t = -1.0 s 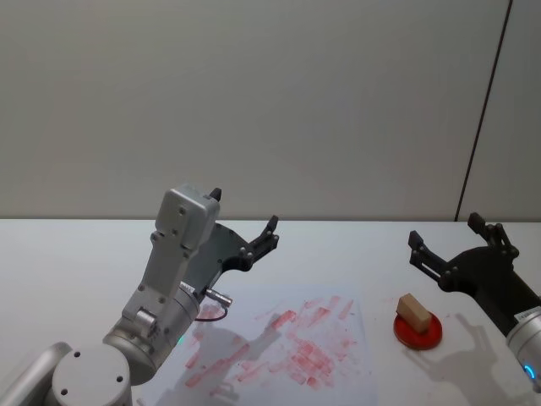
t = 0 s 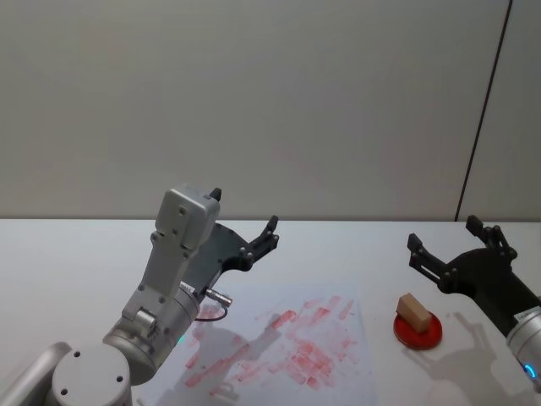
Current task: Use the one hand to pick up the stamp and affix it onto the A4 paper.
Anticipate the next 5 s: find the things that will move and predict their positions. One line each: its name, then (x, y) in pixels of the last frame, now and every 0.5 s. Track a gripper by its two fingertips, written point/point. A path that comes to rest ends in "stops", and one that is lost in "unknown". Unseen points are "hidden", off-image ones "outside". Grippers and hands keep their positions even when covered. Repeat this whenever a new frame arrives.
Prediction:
wooden block stamp: (413, 312) (413, 312) (413, 312) (413, 312) (413, 312) (414, 312) (409, 302) (377, 291) (348, 307) (335, 322) (335, 327)
robot's right gripper: (414, 239)/(468, 220) (412, 267)/(463, 248) (408, 297)/(456, 276) (395, 308)/(441, 287) (390, 312)/(428, 294) (399, 308)/(418, 299) (400, 297)/(410, 292) (366, 288)/(376, 282) (335, 304)/(344, 298) (324, 321)/(334, 314) (324, 325)/(333, 318)

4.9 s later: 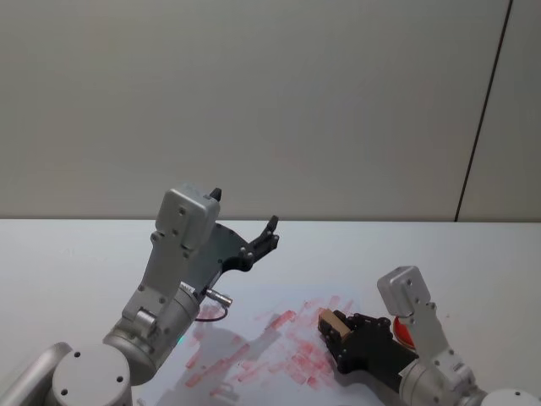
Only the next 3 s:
wooden block stamp: (335, 327) (335, 327) (351, 296) (389, 289) (407, 292) (411, 301) (414, 310)
robot's right gripper: (324, 325)/(333, 318) (324, 326)/(333, 319) (340, 293)/(349, 287) (382, 277)/(393, 272) (404, 288)/(415, 283) (410, 302)/(420, 296) (400, 302)/(430, 288)

